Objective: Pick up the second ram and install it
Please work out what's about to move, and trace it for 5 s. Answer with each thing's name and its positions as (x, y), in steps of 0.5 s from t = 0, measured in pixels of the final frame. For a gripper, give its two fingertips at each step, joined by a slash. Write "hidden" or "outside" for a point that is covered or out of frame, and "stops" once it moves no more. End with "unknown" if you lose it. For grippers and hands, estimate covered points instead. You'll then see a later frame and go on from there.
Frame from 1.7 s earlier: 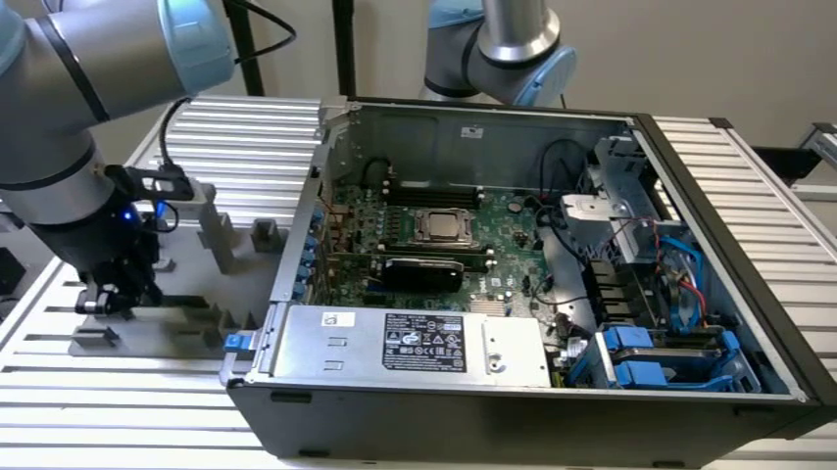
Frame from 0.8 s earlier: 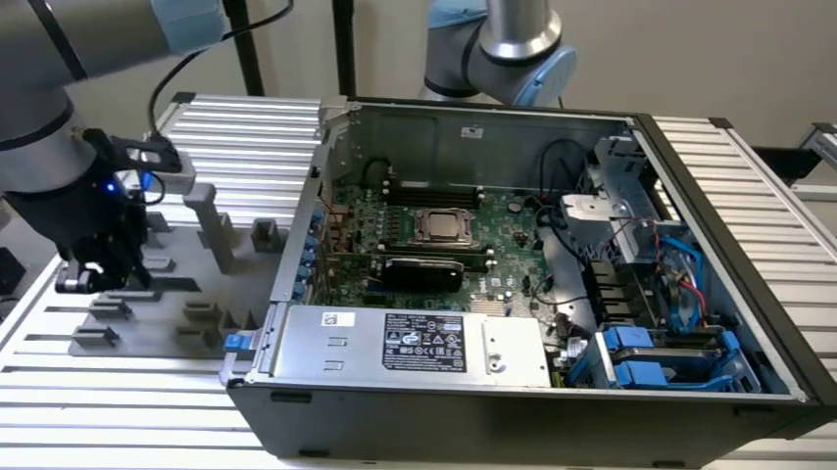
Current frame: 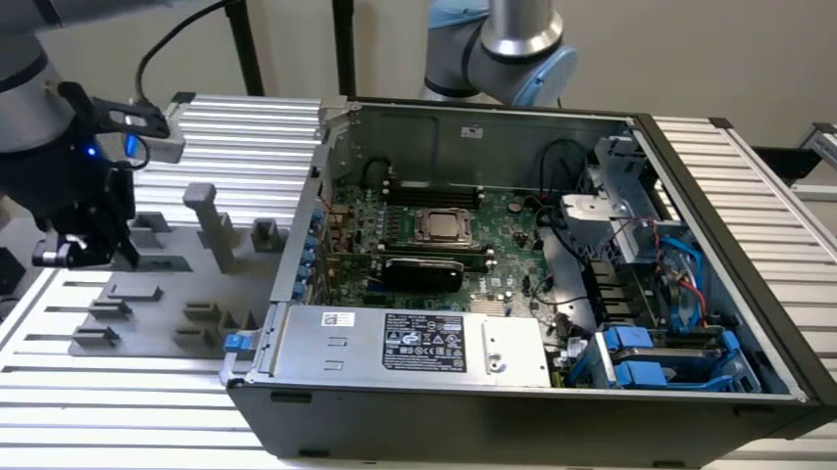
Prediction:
green RAM stick: (124, 262) (124, 248) (123, 233) (124, 218) (133, 200) (145, 184) (158, 172) (180, 171) (203, 170) (229, 170) (250, 170)
gripper: (129, 263)/(129, 263) (126, 249)/(126, 249) (127, 234)/(127, 234) (133, 217)/(133, 217) (141, 199)/(141, 199) (153, 182)/(153, 182) (168, 172)/(168, 172) (189, 171)/(189, 171) (213, 171)/(213, 171) (239, 171)/(239, 171) (265, 171)/(265, 171)

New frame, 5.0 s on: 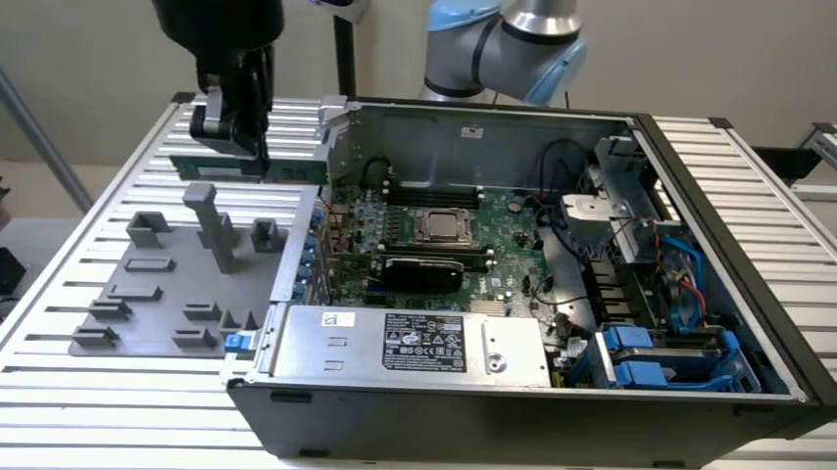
green RAM stick: (250, 170) (278, 169) (306, 169) (331, 169) (356, 169) (381, 170) (405, 172) (424, 174) (439, 175) stops
gripper: (265, 171)/(265, 171) (291, 170)/(291, 170) (316, 170)/(316, 170) (340, 170)/(340, 170) (365, 170)/(365, 170) (388, 172)/(388, 172) (413, 175)/(413, 175) (436, 178)/(436, 178) (446, 176)/(446, 176) stops

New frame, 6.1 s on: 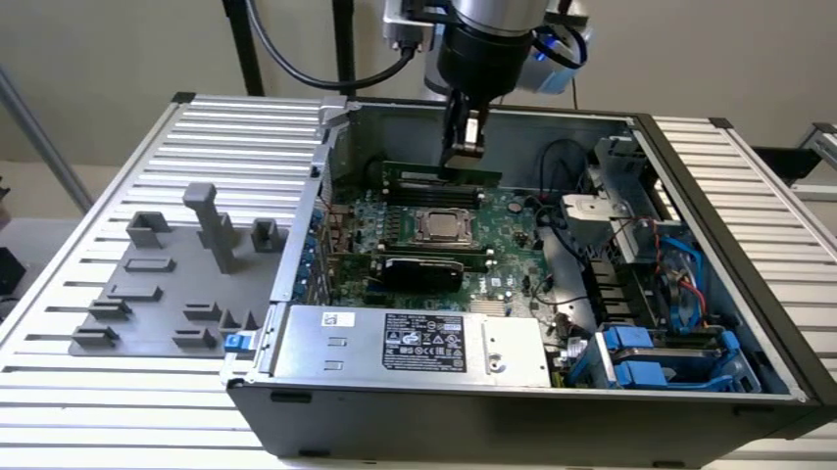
green RAM stick: (442, 176) (444, 179) (446, 181) (448, 182) (448, 183) (448, 185) (448, 186) (447, 188) (445, 193) (443, 198) (440, 204)
gripper: (447, 177)/(447, 177) (450, 181)/(450, 181) (452, 182)/(452, 182) (454, 184)/(454, 184) (454, 184)/(454, 184) (454, 184)/(454, 184) (454, 185)/(454, 185) (452, 189)/(452, 189) (449, 194)/(449, 194) (449, 199)/(449, 199) (446, 205)/(446, 205)

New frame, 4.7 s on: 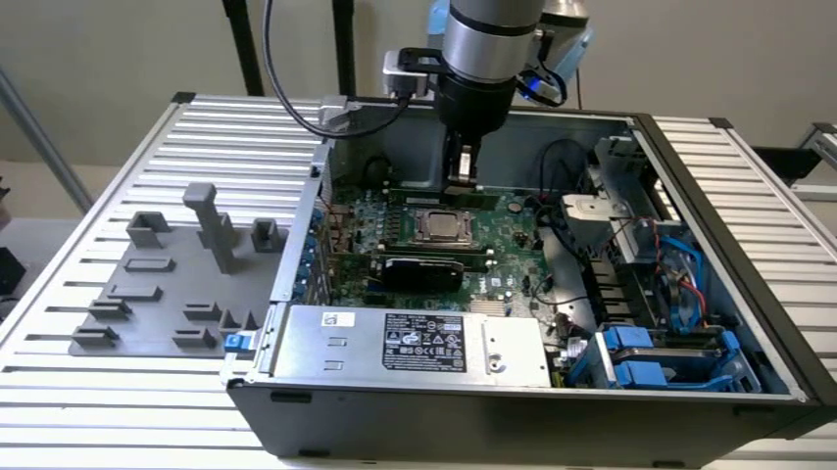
green RAM stick: (442, 200) (439, 206) (438, 212) (438, 217) (438, 222) (438, 227) (438, 232) (438, 237) stops
gripper: (448, 201)/(448, 201) (445, 207)/(445, 207) (445, 213)/(445, 213) (444, 218)/(444, 218) (444, 223)/(444, 223) (443, 228)/(443, 228) (443, 232)/(443, 232) (442, 237)/(442, 237) stops

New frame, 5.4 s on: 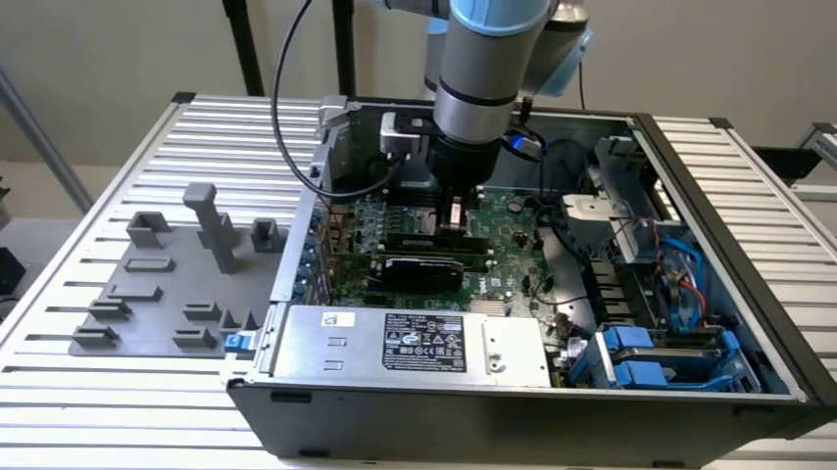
gripper: (442, 243)/(442, 243) (442, 242)/(442, 242) (442, 243)/(442, 243) (441, 244)/(441, 244) (441, 244)/(441, 244) (441, 244)/(441, 244) (441, 243)/(441, 243) (441, 244)/(441, 244) (441, 244)/(441, 244) (442, 214)/(443, 263) (443, 209)/(443, 258)

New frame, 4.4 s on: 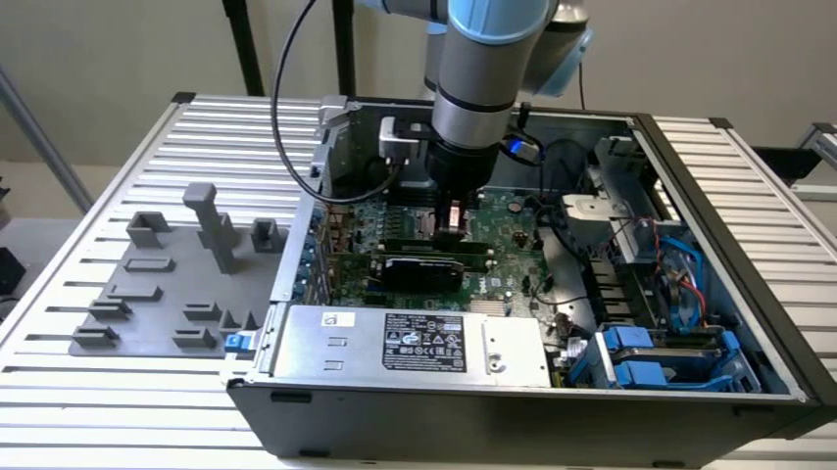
gripper: (442, 215)/(443, 263) (442, 210)/(443, 259) (442, 219)/(442, 246) (441, 236)/(441, 236) (441, 236)/(441, 236) (441, 236)/(441, 236) (441, 237)/(441, 237) (442, 240)/(442, 240) (441, 243)/(441, 243) (441, 243)/(441, 243) (442, 235)/(442, 235)

